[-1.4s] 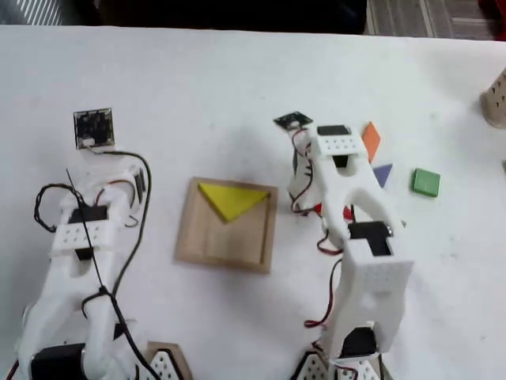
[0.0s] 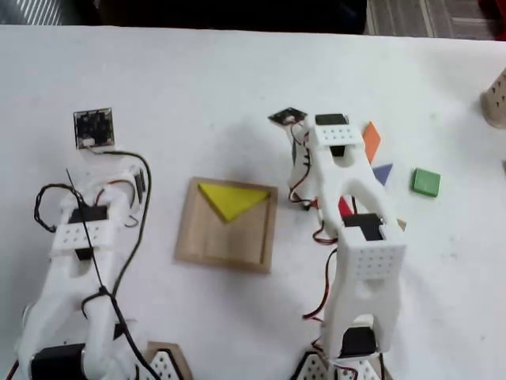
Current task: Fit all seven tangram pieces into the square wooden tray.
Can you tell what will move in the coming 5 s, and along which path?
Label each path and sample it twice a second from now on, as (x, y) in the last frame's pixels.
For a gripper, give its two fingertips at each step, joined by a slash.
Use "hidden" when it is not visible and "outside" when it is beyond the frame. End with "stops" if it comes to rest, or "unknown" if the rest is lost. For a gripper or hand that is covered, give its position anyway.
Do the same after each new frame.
red triangle: (336, 205) (336, 205) (336, 205) (336, 205) (336, 205) (336, 205) (336, 205) (333, 204) (280, 204) (262, 194) (274, 176)
right gripper: (308, 207)/(340, 196) (314, 204)/(340, 194) (320, 201)/(341, 193) (322, 200)/(341, 192) (322, 200)/(341, 192) (324, 200)/(343, 193) (327, 200)/(344, 194) (321, 198)/(339, 191) (265, 206)/(282, 194) (252, 198)/(269, 186) (276, 176)/(295, 168)

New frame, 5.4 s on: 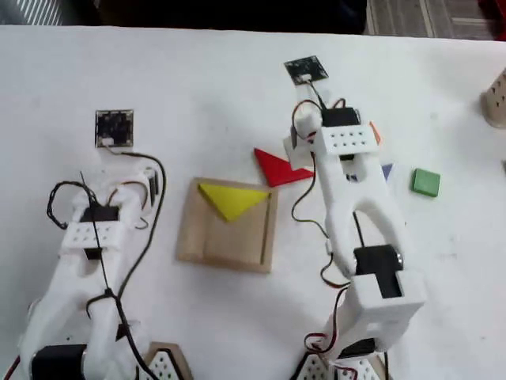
red triangle: (279, 169) (279, 169) (279, 169) (272, 176) (262, 185) (261, 194) (262, 196) (262, 196) (262, 196) (262, 196) (262, 201)
left gripper: (123, 199)/(136, 199) (127, 198)/(139, 199) (128, 198)/(141, 199) (128, 198)/(141, 199) (128, 198)/(141, 199) (128, 198)/(141, 199) (128, 198)/(141, 199) (139, 200)/(152, 203) (197, 189)/(209, 195) (244, 181)/(255, 189) (249, 187)/(259, 195)
right gripper: (308, 162)/(325, 158) (305, 162)/(323, 158) (295, 163)/(313, 159) (280, 171)/(297, 165) (269, 180)/(285, 174) (262, 181)/(277, 175) (263, 181)/(278, 175) (299, 202)/(313, 198) (341, 219)/(354, 219) (365, 228)/(379, 230) (365, 228)/(379, 230)

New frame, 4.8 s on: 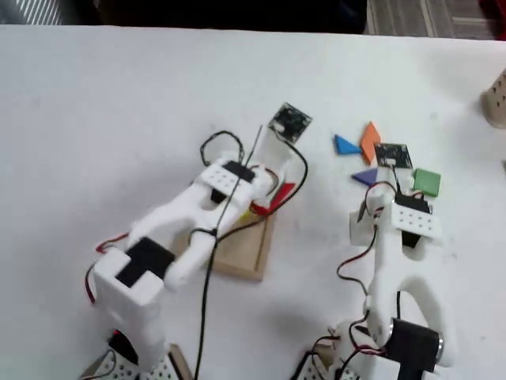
red triangle: (262, 196) (262, 210) (262, 223) (262, 226) (261, 226) (260, 226) (260, 227) (258, 228) (256, 230) stops
left gripper: (253, 183)/(263, 191) (242, 192)/(252, 200) (236, 203)/(246, 212) (249, 215)/(258, 224) (255, 219)/(264, 230) (261, 228)/(269, 238) (257, 225)/(266, 235) (255, 230)/(264, 239) (250, 228)/(259, 238) (239, 215)/(249, 224) (209, 213)/(220, 220)
right gripper: (365, 228)/(379, 230) (365, 228)/(379, 230) (365, 228)/(379, 230) (365, 228)/(379, 230) (365, 228)/(379, 230) (365, 228)/(379, 230) (365, 228)/(379, 230) (365, 228)/(379, 230) (365, 228)/(379, 230) (365, 228)/(379, 230) (344, 227)/(358, 227)

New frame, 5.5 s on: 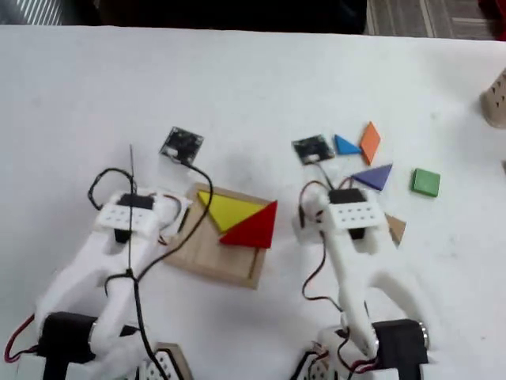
red triangle: (255, 231) (243, 236) stops
left gripper: (167, 217)/(179, 221) (169, 219)/(182, 223) (170, 219)/(183, 223) (169, 219)/(182, 223) (165, 220)/(178, 224) (135, 203)/(148, 204) (109, 203)/(122, 201) (108, 203)/(121, 202) (110, 203)/(123, 202) (113, 203)/(126, 202) (118, 202)/(131, 201)
right gripper: (309, 226)/(323, 222) (270, 241)/(281, 234) (255, 241)/(266, 233) (239, 245)/(249, 236) (224, 253)/(233, 243) (256, 239)/(267, 231) (236, 253)/(247, 244) (213, 261)/(222, 250) (213, 237)/(223, 226) (223, 248)/(234, 237) (225, 243)/(235, 233)

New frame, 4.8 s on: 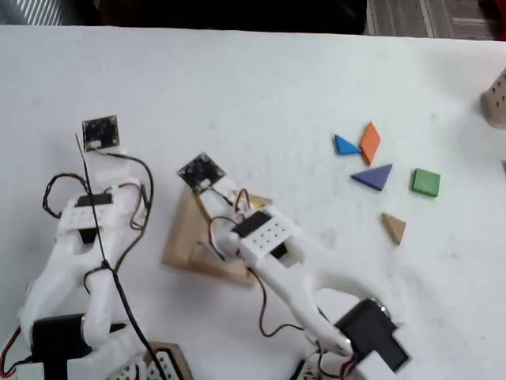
red triangle: (240, 234) (240, 234) (240, 234) (240, 233) (240, 232) (241, 225) (241, 213) (242, 206) stops
yellow triangle: (225, 207) (225, 207) (225, 207) (225, 207) (225, 206) (223, 202) (219, 194) (217, 190) stops
square wooden tray: (217, 234) (217, 234) (217, 234) (217, 233) (218, 233) (220, 228) (222, 220) (224, 215) stops
left gripper: (118, 202)/(130, 201) (119, 202)/(131, 201) (170, 230)/(181, 235) (197, 239)/(208, 246) (209, 234)/(219, 243) (205, 223)/(216, 231) (192, 207)/(204, 213) (175, 196)/(188, 200) (155, 192)/(168, 194) (137, 188)/(149, 188) (132, 185)/(144, 186)
right gripper: (225, 249)/(236, 238) (224, 234)/(234, 225) (284, 220)/(297, 215) (310, 214)/(323, 211) (312, 214)/(325, 212) (312, 214)/(326, 212) (312, 214)/(326, 212) (303, 219)/(316, 216) (279, 231)/(292, 226) (259, 240)/(271, 233) (264, 233)/(279, 224)

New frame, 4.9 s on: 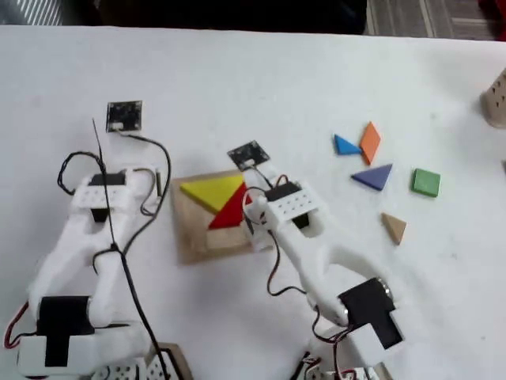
red triangle: (239, 209) (259, 184) (282, 230) (279, 232) (275, 234) (270, 237) (268, 237) stops
yellow triangle: (216, 190) (233, 180) (254, 213) (254, 213) (254, 213) (252, 211) (252, 211) (252, 208) stops
square wooden tray: (222, 215) (243, 198) (264, 230) stops
left gripper: (132, 186)/(145, 187) (130, 183)/(142, 183) (128, 183)/(141, 183) (137, 184)/(150, 185) (146, 184)/(159, 187) stops
right gripper: (258, 240)/(273, 230) (287, 206)/(303, 199) (288, 179)/(311, 188) (276, 210)/(294, 211) (265, 241)/(277, 234) (253, 258)/(264, 249) (257, 279)/(268, 270) (246, 261)/(256, 252) (246, 243)/(257, 234) (260, 239)/(272, 231) (266, 251)/(278, 243)

